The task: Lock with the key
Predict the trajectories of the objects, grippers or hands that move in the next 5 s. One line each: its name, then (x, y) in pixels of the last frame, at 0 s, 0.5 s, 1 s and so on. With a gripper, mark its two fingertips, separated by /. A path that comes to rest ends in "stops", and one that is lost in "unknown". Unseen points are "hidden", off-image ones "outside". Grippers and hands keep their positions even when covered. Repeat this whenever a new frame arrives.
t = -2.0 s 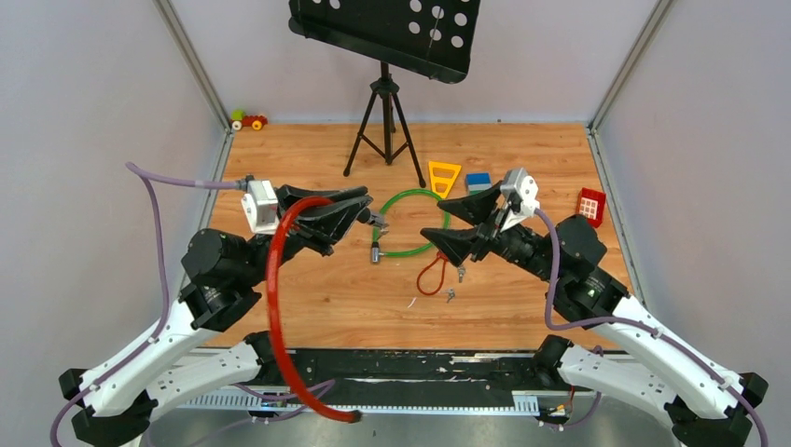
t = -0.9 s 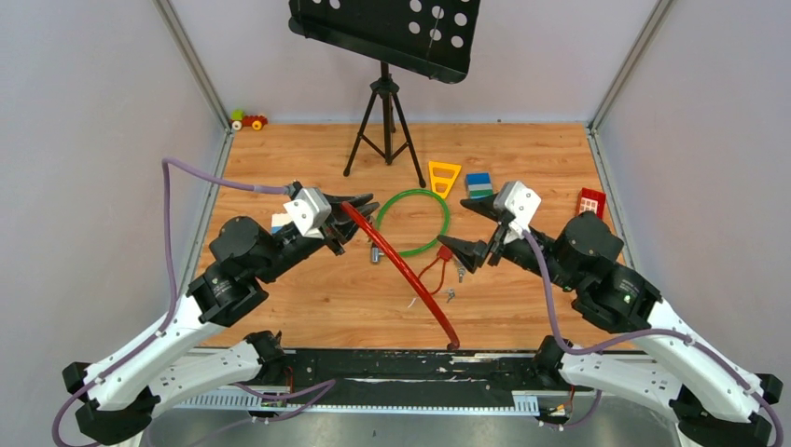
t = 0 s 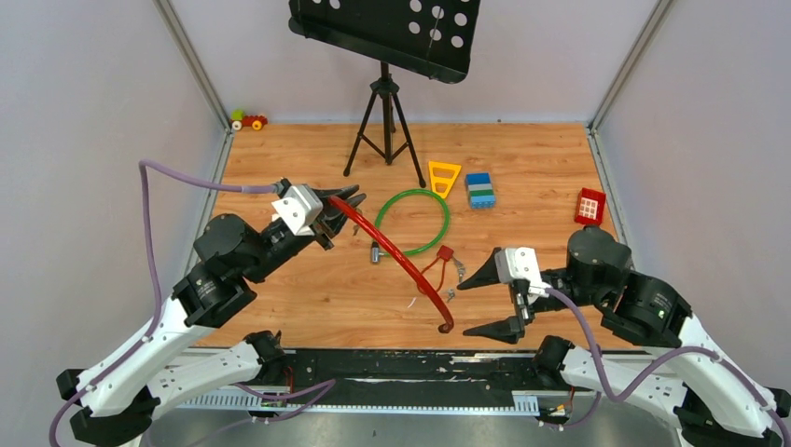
red cable lock: (389, 256) (393, 250) (389, 213) (379, 198) (367, 183) (362, 178) (358, 176) (356, 175) (355, 174) (356, 185) (362, 183)
silver keys on ring: (356, 228) (357, 226) (362, 224) (372, 225) (383, 227) stops
robot's left gripper: (361, 189)/(364, 192) (362, 188)/(364, 191) (359, 184)/(362, 187) (361, 180)/(363, 182) stops
robot's right gripper: (461, 331)/(455, 290) (448, 325)/(445, 302) (437, 258)/(438, 253) (393, 212)/(395, 206) (407, 204)/(410, 197) (401, 209)/(404, 203) (396, 208)/(399, 202) (395, 208)/(398, 202) (393, 202)/(396, 196) (395, 215)/(398, 210) (399, 214)/(402, 209)

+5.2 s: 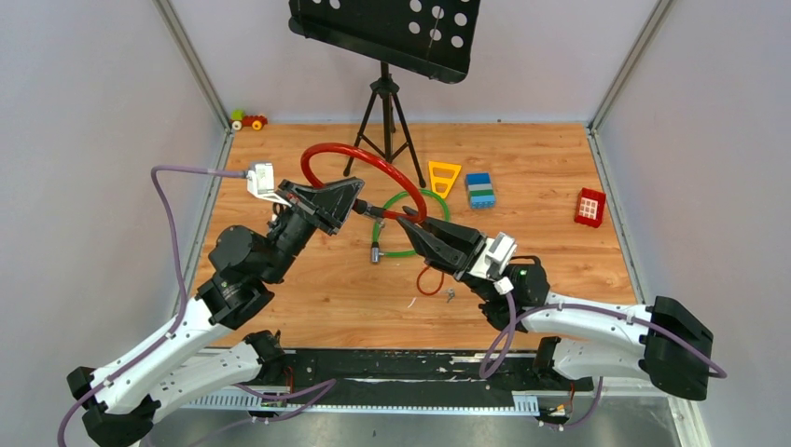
red cable lock: (363, 183) (350, 160) (351, 164) (354, 175) (354, 179) (352, 181) (350, 183) (348, 185) (347, 195) stops
silver keys on ring: (382, 223) (389, 225) (389, 227) (396, 231) (398, 231) (397, 232) (395, 233) (395, 235) (398, 239) stops
robot's right gripper: (399, 212)/(402, 207) (391, 226)/(403, 207) (412, 242)/(424, 220) (393, 255)/(401, 233) (397, 239)/(405, 222) (388, 238)/(394, 226) (388, 236)/(393, 225) (415, 230)/(422, 215) (409, 238)/(412, 216) (399, 238)/(400, 223) (396, 233)/(396, 229)

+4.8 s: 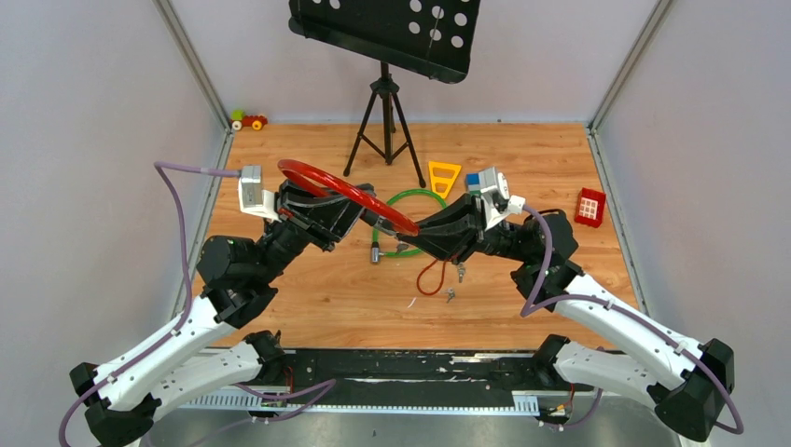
red cable lock: (347, 198) (345, 196) (344, 182) (340, 166) (343, 175) (350, 152) (354, 182) (356, 219) (364, 230) (371, 235) (374, 238)
silver keys on ring: (402, 243) (398, 241) (393, 230) (385, 219) (387, 221) (414, 261) hidden hidden hidden hidden (454, 286)
robot's left gripper: (371, 187)/(372, 189) (369, 185)/(370, 187) (365, 176)/(366, 177) (356, 171)/(358, 171) (357, 174)/(359, 174) (357, 180)/(359, 181) (349, 193)/(351, 193) (343, 242)/(345, 242) (317, 240)/(348, 234) (307, 243)/(340, 238) (302, 244)/(336, 240)
robot's right gripper: (399, 233)/(399, 228) (394, 232)/(394, 227) (389, 223)/(389, 221) (380, 217)/(381, 215) (385, 219)/(386, 217) (413, 262)/(414, 261) (451, 254)/(453, 254) (451, 271)/(476, 267) (450, 266)/(476, 263) stops

